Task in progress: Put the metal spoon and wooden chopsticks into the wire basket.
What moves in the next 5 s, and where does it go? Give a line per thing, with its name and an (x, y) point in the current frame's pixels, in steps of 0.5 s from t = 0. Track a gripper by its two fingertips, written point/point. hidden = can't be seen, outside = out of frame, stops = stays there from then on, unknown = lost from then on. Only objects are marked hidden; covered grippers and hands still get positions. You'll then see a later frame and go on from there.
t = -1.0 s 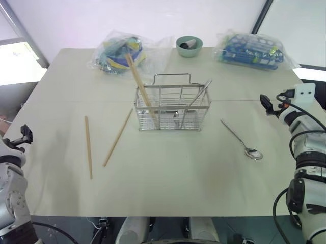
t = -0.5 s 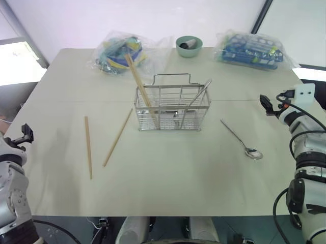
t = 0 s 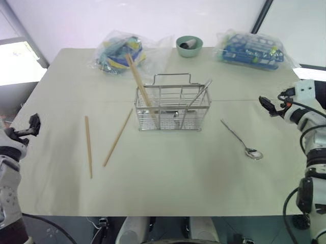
metal spoon: (242, 141) (241, 140) (241, 134) (251, 106) (261, 67) (209, 46) (194, 64) (187, 94) (186, 100) (187, 100) (196, 101)
left gripper: (37, 114)/(32, 119) (93, 123)/(98, 141) (132, 122)/(143, 148) (135, 113)/(147, 140) (137, 106)/(148, 131) (135, 101)/(148, 125) (134, 98)/(148, 123) (132, 92)/(146, 116) (118, 87)/(133, 104) (81, 103)/(91, 102) (80, 124)/(92, 125)
right gripper: (260, 96)/(259, 99) (248, 118)/(240, 127) (240, 126)/(229, 137) (250, 102)/(244, 108) (259, 67)/(258, 69) (208, 45)/(206, 47) (193, 64)/(191, 66) (219, 60)/(206, 60) (234, 55)/(228, 59) (222, 106)/(218, 124) (220, 106)/(216, 124)

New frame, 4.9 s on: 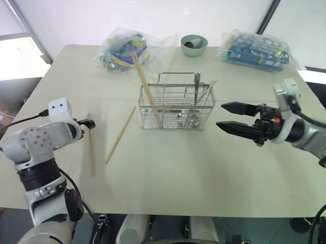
wooden chopstick: (91, 145) (86, 146) (95, 128) (122, 89) (148, 49) (154, 67) (155, 71) stops
wooden chopstick: (121, 135) (121, 135) (121, 135) (121, 135) (122, 135) (120, 135) (121, 135) (121, 135) (117, 133) (99, 62) (142, 40)
left gripper: (79, 124)/(94, 125) (81, 124)/(88, 125) (91, 103)/(95, 103) (117, 51)/(120, 52) (143, 0)/(146, 2) (118, 3)/(135, 3) (103, 73)/(122, 76) (117, 110)/(133, 114) (125, 112)/(131, 114) (92, 34)/(95, 36) (138, 3)/(142, 3)
right gripper: (221, 106)/(216, 124) (220, 107)/(215, 124) (221, 108)/(214, 124) (223, 108)/(216, 123) (225, 108)/(217, 122) (230, 104)/(221, 117) (227, 103)/(219, 116) (227, 104)/(218, 117) (227, 106)/(218, 119) (224, 105)/(216, 121) (223, 103)/(215, 120)

